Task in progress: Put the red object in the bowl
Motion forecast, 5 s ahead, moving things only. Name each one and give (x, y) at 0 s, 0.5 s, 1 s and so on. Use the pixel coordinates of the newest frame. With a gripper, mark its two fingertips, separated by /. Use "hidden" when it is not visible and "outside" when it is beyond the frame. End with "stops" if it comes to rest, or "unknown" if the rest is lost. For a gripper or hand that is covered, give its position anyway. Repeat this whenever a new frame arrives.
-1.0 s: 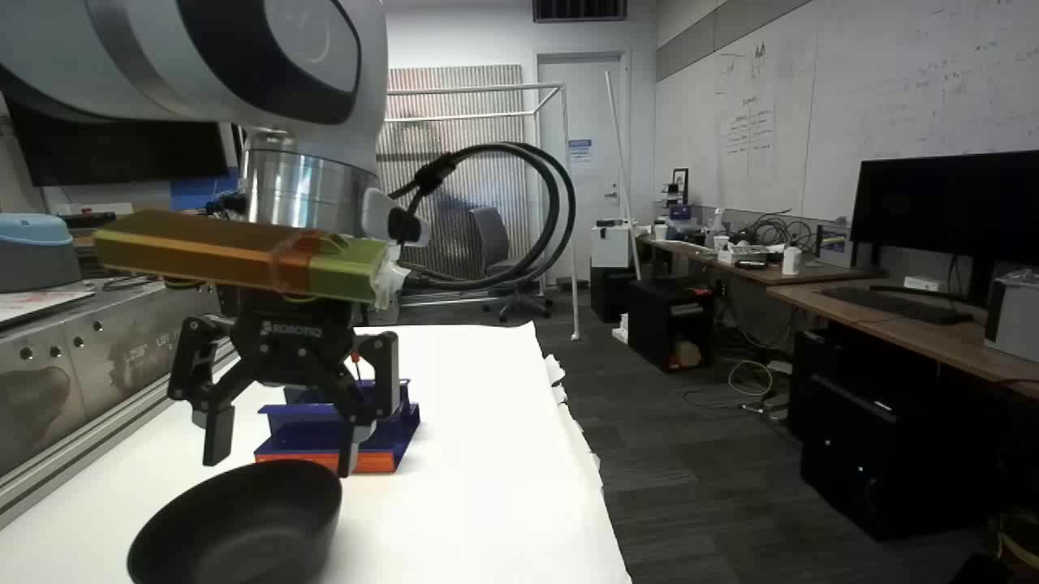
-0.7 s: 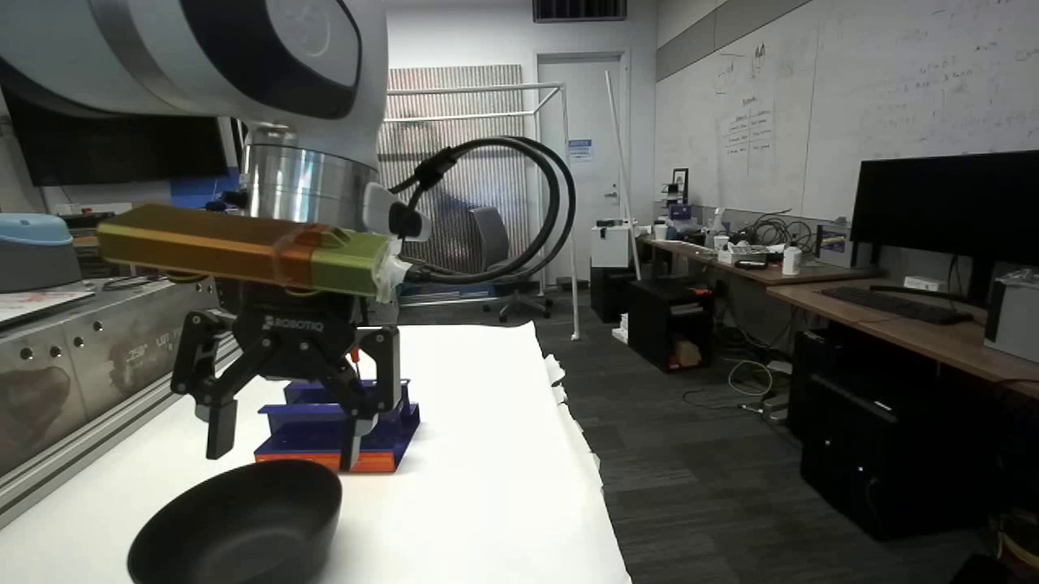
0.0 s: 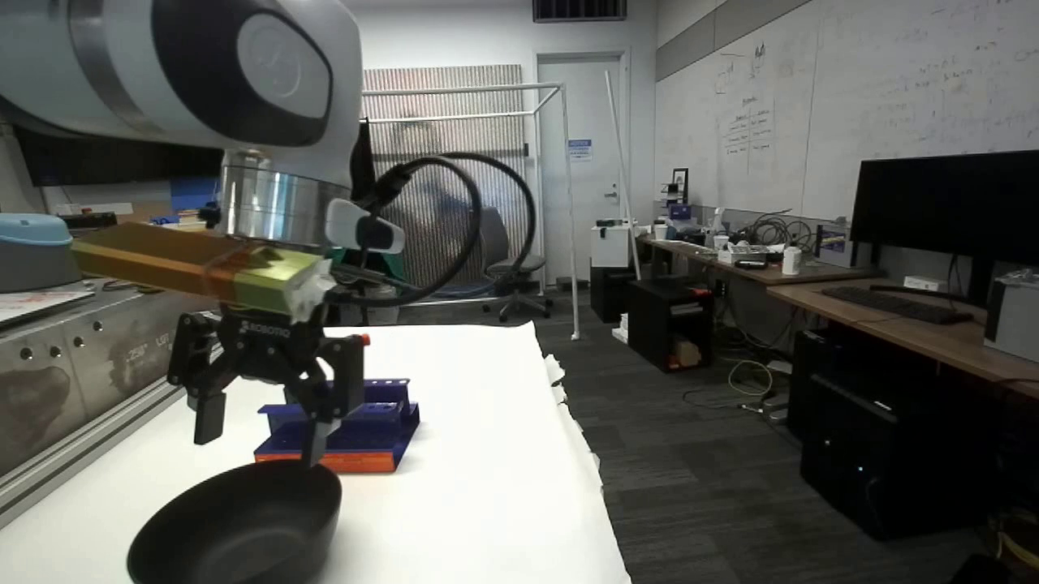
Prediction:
red T-handle hex key: (347, 354) (347, 354) (347, 354) (347, 354) (343, 346) (333, 327) (323, 308) (317, 349) (311, 389) (309, 425) (309, 459)
gripper: (310, 464)/(212, 444) (242, 399)/(192, 379) (276, 353)/(251, 338) (334, 354)/(314, 341) (356, 373)/(344, 364) (352, 366)/(349, 364) (326, 320)/(323, 319) (294, 261)/(291, 261) (300, 382)/(296, 381) (312, 464)/(307, 461) (306, 520)/(292, 512)

